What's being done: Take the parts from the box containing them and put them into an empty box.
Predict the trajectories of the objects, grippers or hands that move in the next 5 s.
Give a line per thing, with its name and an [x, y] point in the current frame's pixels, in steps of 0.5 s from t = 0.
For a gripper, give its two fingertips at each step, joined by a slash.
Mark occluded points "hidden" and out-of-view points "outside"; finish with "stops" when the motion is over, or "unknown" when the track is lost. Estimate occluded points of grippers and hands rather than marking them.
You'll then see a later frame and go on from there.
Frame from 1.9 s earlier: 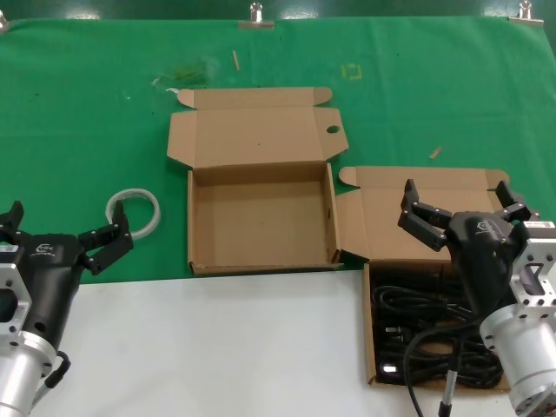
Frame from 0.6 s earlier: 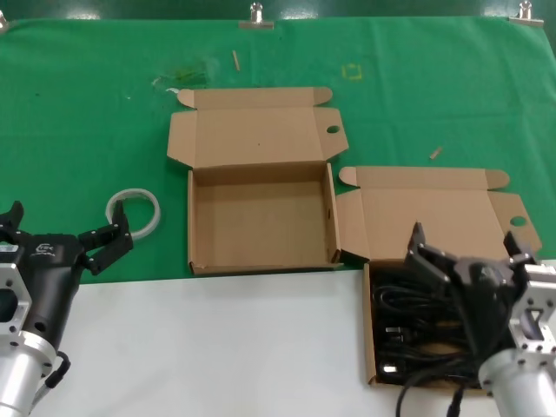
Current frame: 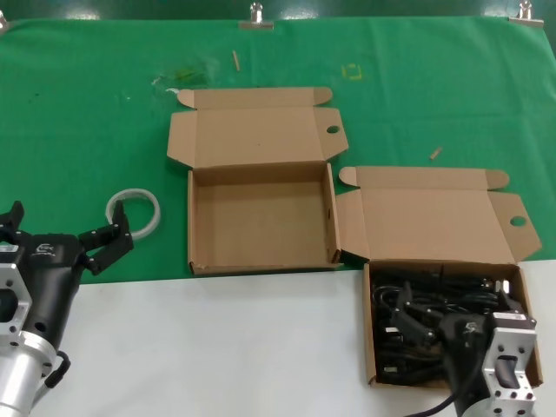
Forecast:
robot's right gripper: [408, 286]/[498, 293] [415, 315]/[507, 320] [467, 249]/[554, 266] [434, 276]/[516, 298] [391, 306]/[476, 319] [409, 305]/[494, 319] [448, 273]/[526, 298] [446, 273]/[516, 303] [444, 255]/[503, 291] [391, 289]/[466, 315] [376, 292]/[461, 305]

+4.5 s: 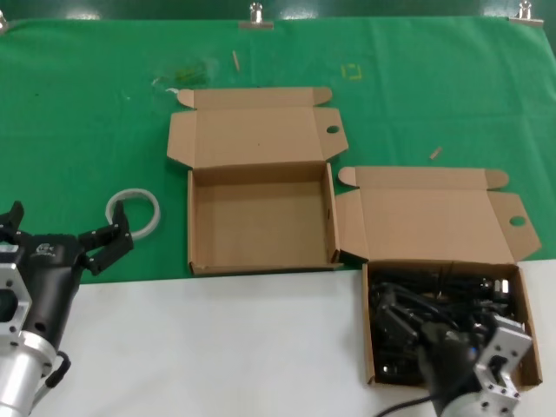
bundled black power cord: [440, 307] [440, 307] [441, 307] [441, 307] [441, 307] [441, 307] [441, 307] [441, 305] [441, 302] [443, 296] [455, 284]
robot's right gripper: [391, 289]/[466, 315] [376, 292]/[461, 305] [398, 311]/[485, 325] [417, 333]/[508, 340] [433, 332]/[526, 334] [451, 341]/[541, 325] [445, 328]/[528, 297] [432, 317]/[510, 284] [426, 309]/[496, 280] [433, 308]/[488, 287] [445, 301]/[473, 290]

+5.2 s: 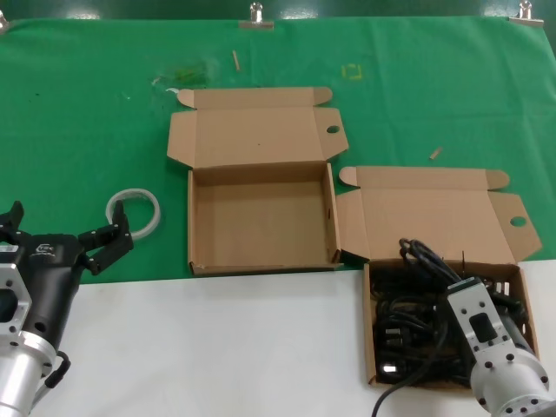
bundled black power cord: [460, 280] [430, 246] [400, 212] [298, 172] [263, 175] [289, 212] [297, 222] stops
robot's right gripper: [450, 296]/[471, 288] [458, 293]/[473, 287] [417, 238]/[430, 231] [293, 184]/[304, 175] [256, 188]/[266, 179] [266, 196]/[282, 183] [282, 204]/[315, 181] [319, 210]/[384, 179] [330, 202]/[413, 172] [361, 179]/[451, 161] [385, 165]/[479, 158]

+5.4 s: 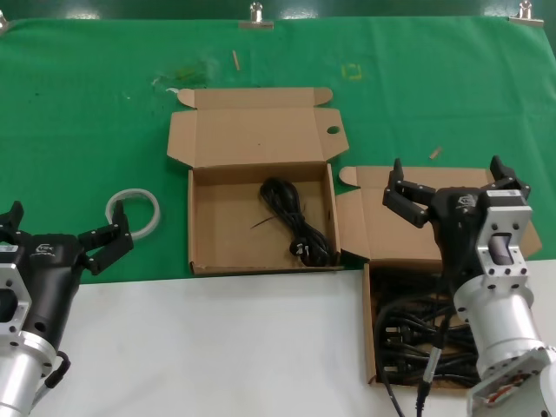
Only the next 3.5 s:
robot's right gripper: [399, 162]/[492, 160] [409, 171]/[500, 172] [412, 181]/[500, 184] stops

